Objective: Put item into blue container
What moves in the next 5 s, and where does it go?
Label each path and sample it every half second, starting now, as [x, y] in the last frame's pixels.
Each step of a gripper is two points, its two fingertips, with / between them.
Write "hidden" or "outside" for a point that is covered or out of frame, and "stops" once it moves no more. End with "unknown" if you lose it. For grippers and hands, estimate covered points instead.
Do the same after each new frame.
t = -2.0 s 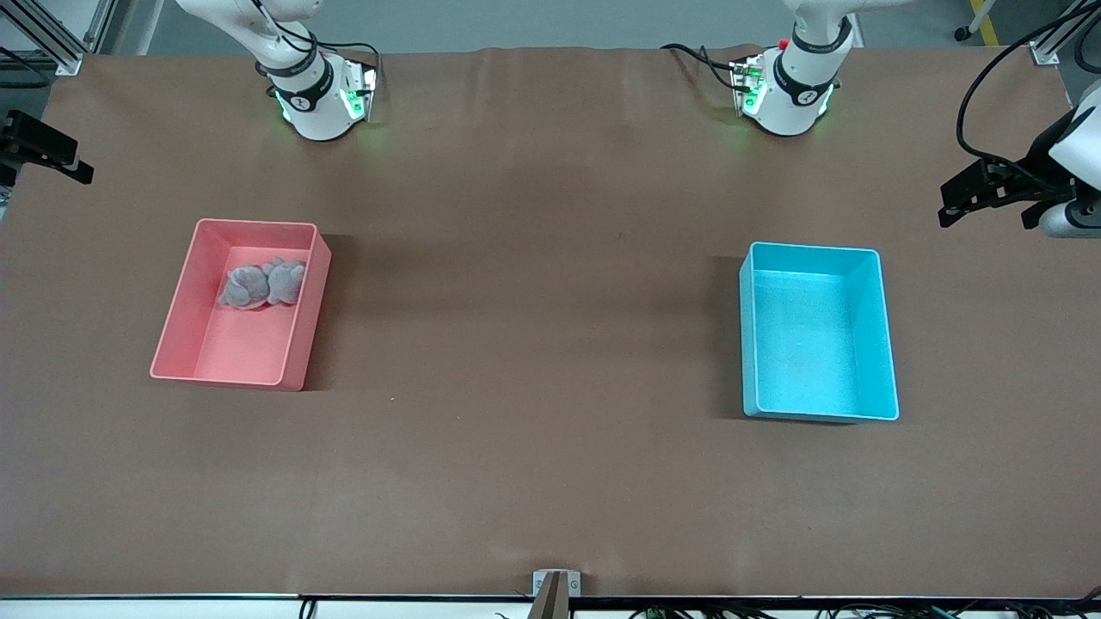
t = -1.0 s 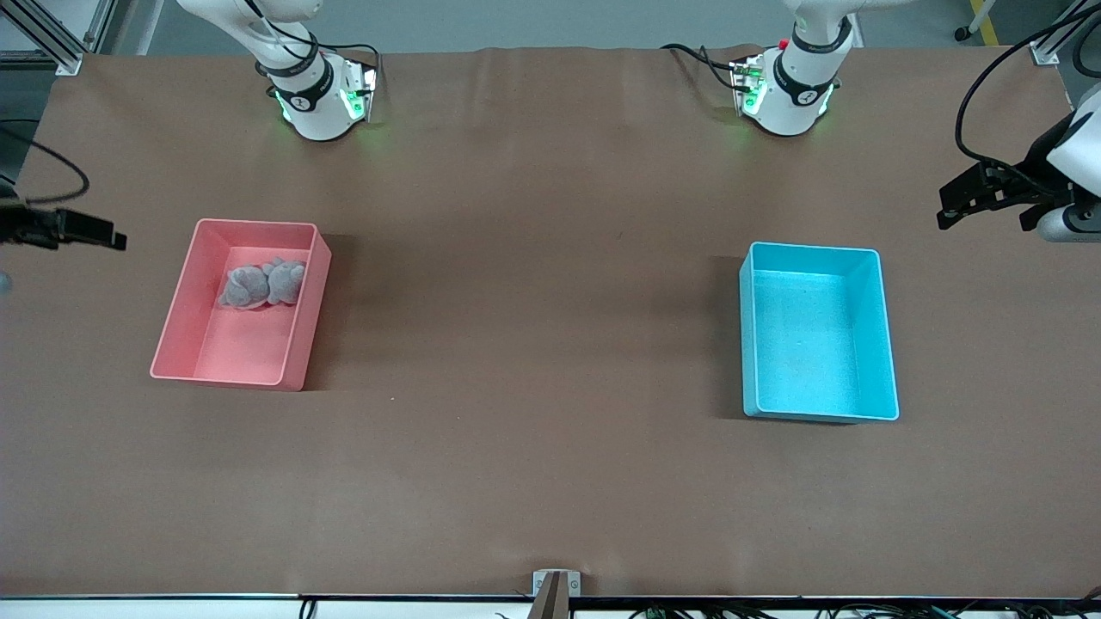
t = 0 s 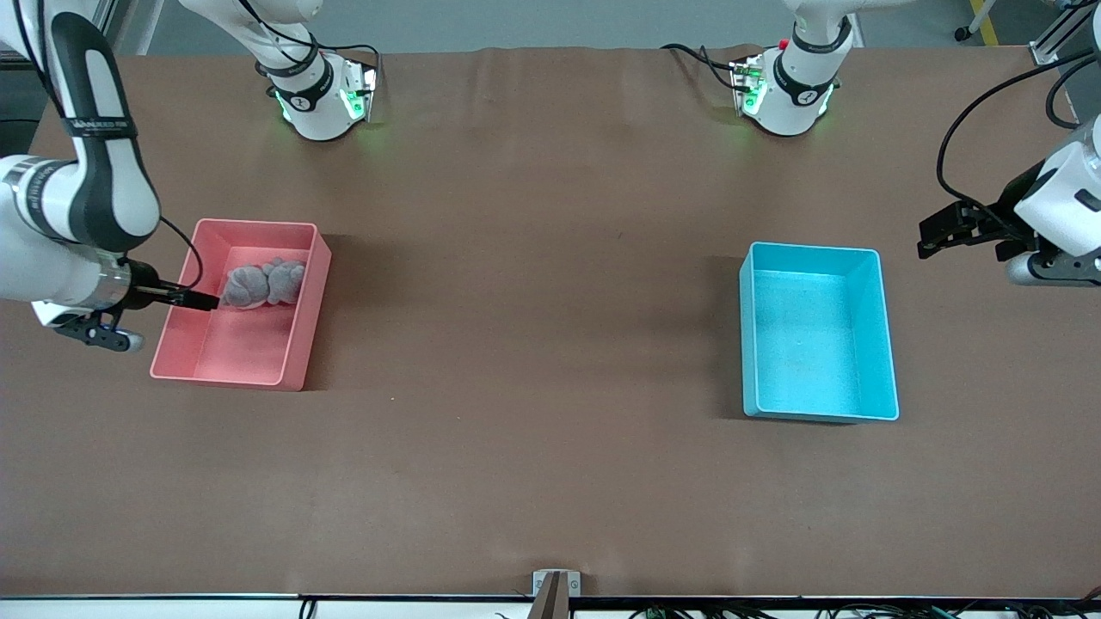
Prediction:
gray plush toy: [244, 287] [244, 287] [244, 287] [244, 287] [244, 287] [243, 287] [231, 289] [333, 286] [443, 295] [518, 307] [547, 312]
robot's left gripper: [922, 254]/[994, 256] [914, 267]/[984, 269] [905, 279]/[973, 281] [890, 287]/[957, 291] [857, 298]/[923, 298] [813, 311]/[877, 309] [810, 312]/[873, 311] [809, 314]/[872, 312] [811, 316]/[874, 314] [794, 316]/[856, 315] [760, 315]/[820, 317]
robot's right gripper: [173, 290]/[217, 302] [211, 281]/[253, 299] [217, 281]/[256, 299] [226, 278]/[263, 295] [237, 281]/[259, 292] [239, 285]/[249, 289] [213, 288]/[223, 293] [332, 283]/[339, 290] [450, 289]/[456, 297] [518, 298]/[523, 305] [551, 304]/[555, 311]

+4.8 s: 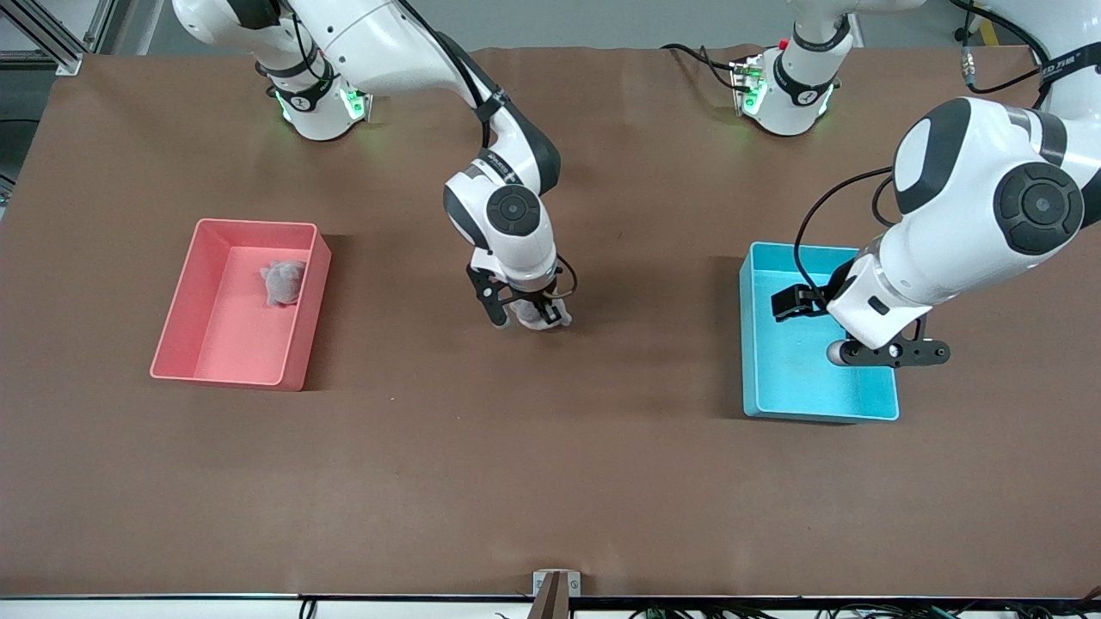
gray plush toy: [544, 311] [552, 313] [554, 313] [550, 313] [549, 313] [549, 313] [549, 313] [550, 315] [595, 331] [720, 327] [799, 331]
robot's left gripper: [778, 317]/[838, 317] [707, 312]/[764, 311] [618, 303]/[671, 294] [598, 321]/[646, 306] [554, 332]/[593, 309] [541, 331]/[575, 308] [532, 312]/[556, 297] [543, 315]/[553, 309] [594, 330]/[601, 327] [727, 327]/[734, 324] [822, 330]/[829, 327]
robot's right gripper: [542, 304]/[546, 311] [553, 302]/[559, 313] [534, 299]/[555, 334] [458, 310]/[489, 346] [333, 301]/[374, 330] [256, 290]/[300, 312] [243, 284]/[282, 304] [253, 276]/[291, 295] [260, 267]/[298, 287] [265, 265]/[302, 284] [264, 271]/[281, 280]

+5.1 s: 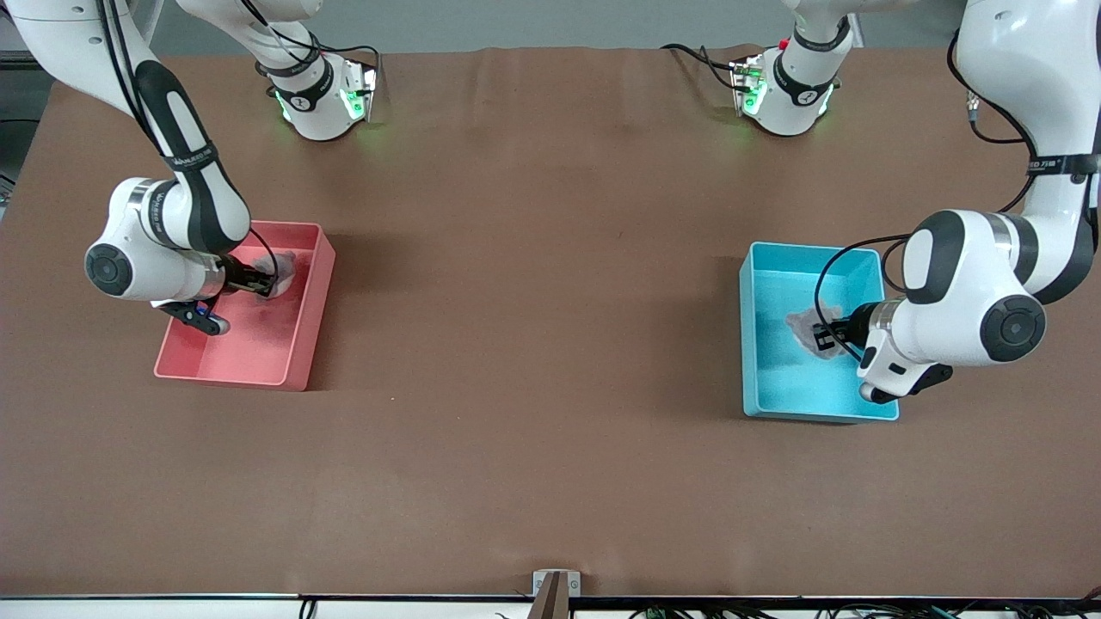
gray plush toy: [815, 332] [797, 349] stops
gray plush toy: [272, 275] [264, 279] [296, 292] [424, 302] [515, 307] [538, 317] [545, 320] [544, 321] [544, 322] [566, 326] [640, 333]
robot's left gripper: [819, 331]/[831, 326] [822, 340]/[869, 323] [791, 328]/[848, 315] [694, 325]/[747, 308] [637, 335]/[682, 310] [593, 345]/[625, 309] [581, 351]/[602, 309] [548, 349]/[566, 308] [541, 342]/[557, 312] [552, 340]/[558, 329] [642, 342]/[648, 335]
robot's right gripper: [261, 273]/[274, 279] [249, 278]/[256, 281] [295, 290]/[302, 295] [422, 297]/[427, 303] [517, 301]/[521, 308] [544, 309]/[550, 319] [518, 311]/[538, 347] [427, 307]/[460, 344] [371, 325]/[392, 344] [349, 341]/[351, 343] [315, 336]/[343, 355]

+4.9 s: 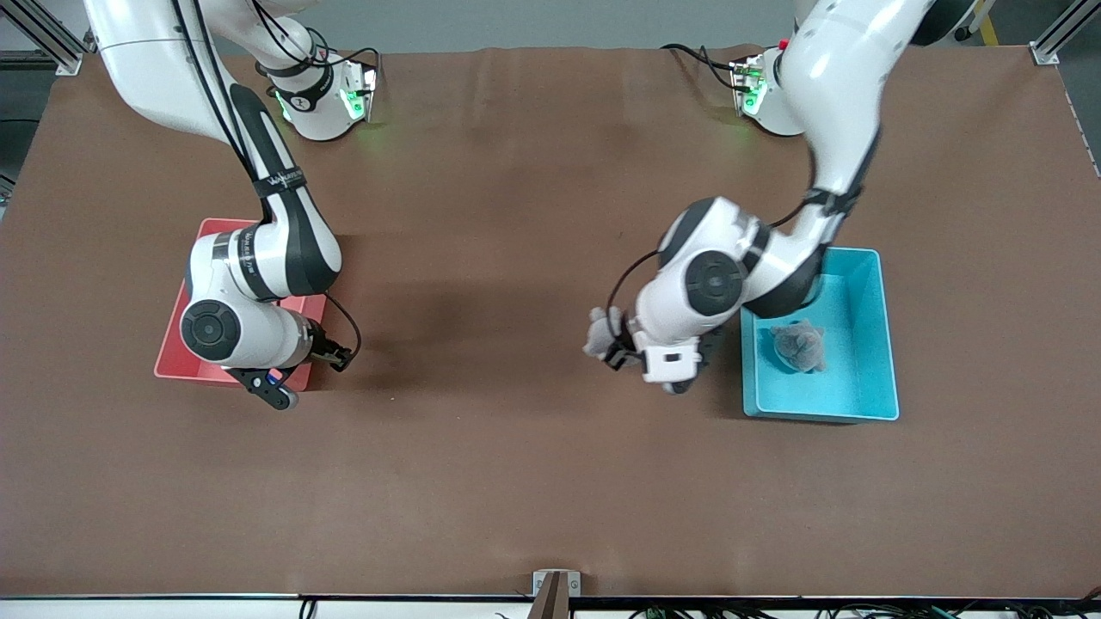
gray plush toy: [609, 335] [741, 326] [829, 336] [848, 347] [838, 388] stops
robot's left gripper: [613, 349]/[620, 340] [761, 341]/[769, 334] [853, 348]/[861, 343] [844, 365]/[868, 350] [889, 370]/[939, 340] [932, 306]/[1000, 288] [937, 225]/[1014, 219] [936, 196]/[1008, 188] [924, 196]/[996, 192] [935, 200]/[1009, 195] [936, 202]/[1011, 197]
robot's right gripper: [323, 336]/[345, 352] [288, 338]/[328, 362] [285, 339]/[325, 361] [254, 337]/[297, 355] [224, 336]/[270, 351] [193, 329]/[241, 341] [103, 298]/[161, 310] [58, 277]/[124, 288] [41, 271]/[108, 283] [48, 268]/[115, 279] [54, 266]/[121, 276]

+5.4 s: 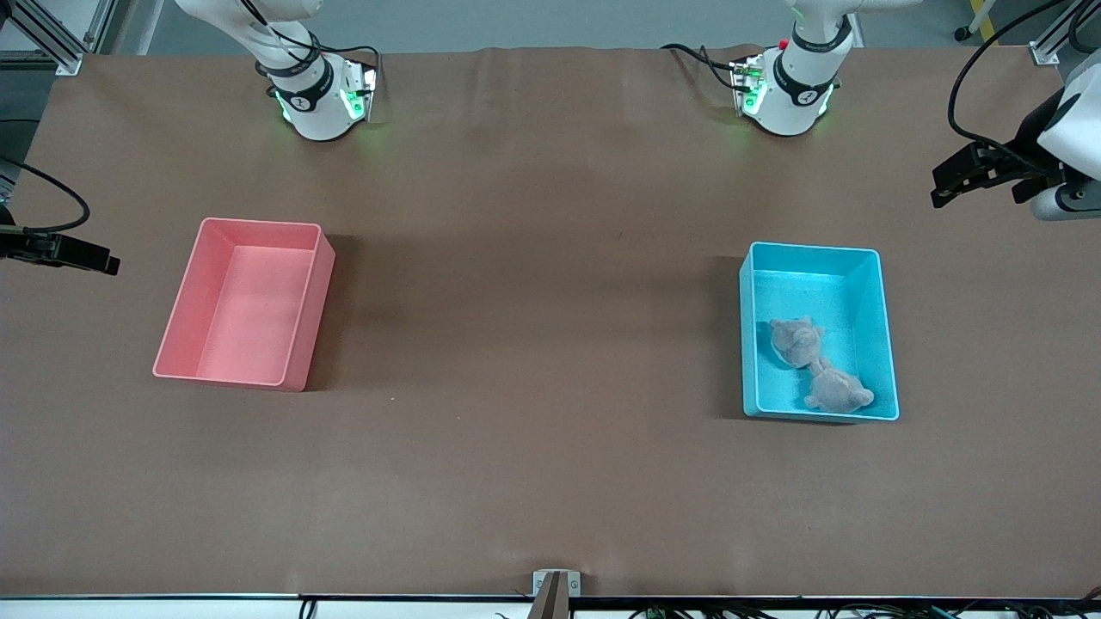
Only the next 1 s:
robot's right gripper: [48, 257]/[116, 267] [56, 208]/[122, 216] [48, 183]/[115, 190]

